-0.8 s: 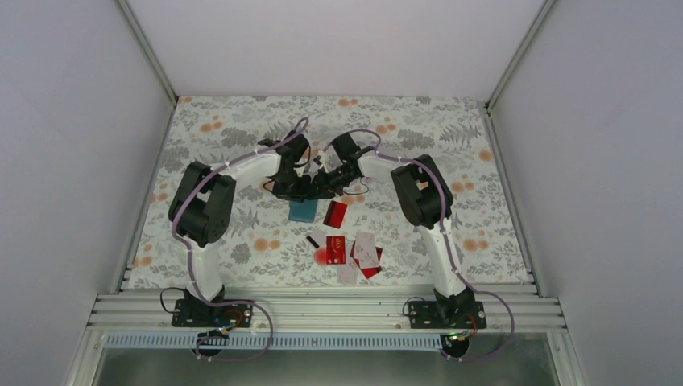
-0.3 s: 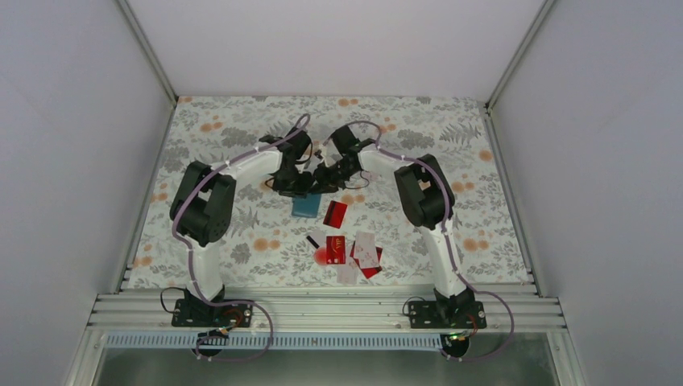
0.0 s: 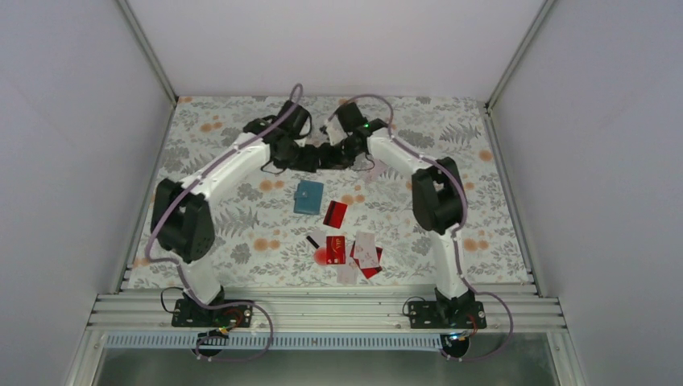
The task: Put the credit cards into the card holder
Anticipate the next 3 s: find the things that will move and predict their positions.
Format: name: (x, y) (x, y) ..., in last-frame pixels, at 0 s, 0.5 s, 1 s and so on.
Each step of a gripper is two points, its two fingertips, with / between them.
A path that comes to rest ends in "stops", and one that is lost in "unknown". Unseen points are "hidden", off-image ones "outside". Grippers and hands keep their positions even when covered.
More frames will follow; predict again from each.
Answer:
robot's left gripper: (296, 163)/(318, 166) (242, 129)/(278, 133) (210, 172)/(245, 175) (209, 162)/(241, 166) stops
robot's right gripper: (312, 166)/(321, 167) (359, 124)/(387, 116) (399, 164)/(432, 159) (410, 173)/(441, 168) (405, 165)/(435, 157) (419, 167)/(450, 163) (419, 165)/(449, 162)

